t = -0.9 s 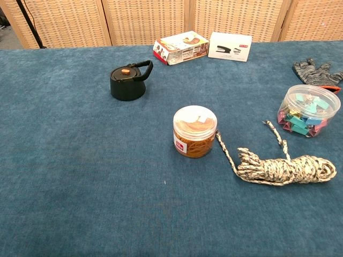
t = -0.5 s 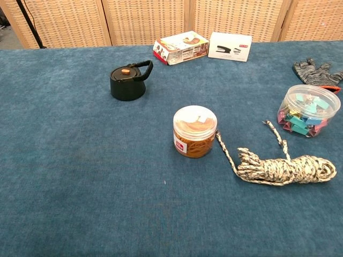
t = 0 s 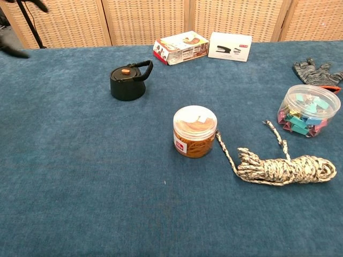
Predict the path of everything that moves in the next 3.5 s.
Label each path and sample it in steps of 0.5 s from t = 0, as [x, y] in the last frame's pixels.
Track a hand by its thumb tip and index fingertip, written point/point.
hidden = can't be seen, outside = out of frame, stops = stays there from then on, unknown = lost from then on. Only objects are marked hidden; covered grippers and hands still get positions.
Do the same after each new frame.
black kettle lid with orange knob: [125, 73] [125, 73] [125, 73] [125, 73] [125, 74] [114, 66] [96, 74] [79, 95]
left robot hand: [27, 56]/[47, 11] [103, 52]/[113, 40] [115, 69]/[122, 60] [120, 78]/[127, 67] [123, 77]/[128, 69] [111, 67]/[115, 59] [91, 76]/[97, 68] [72, 99]/[80, 89]

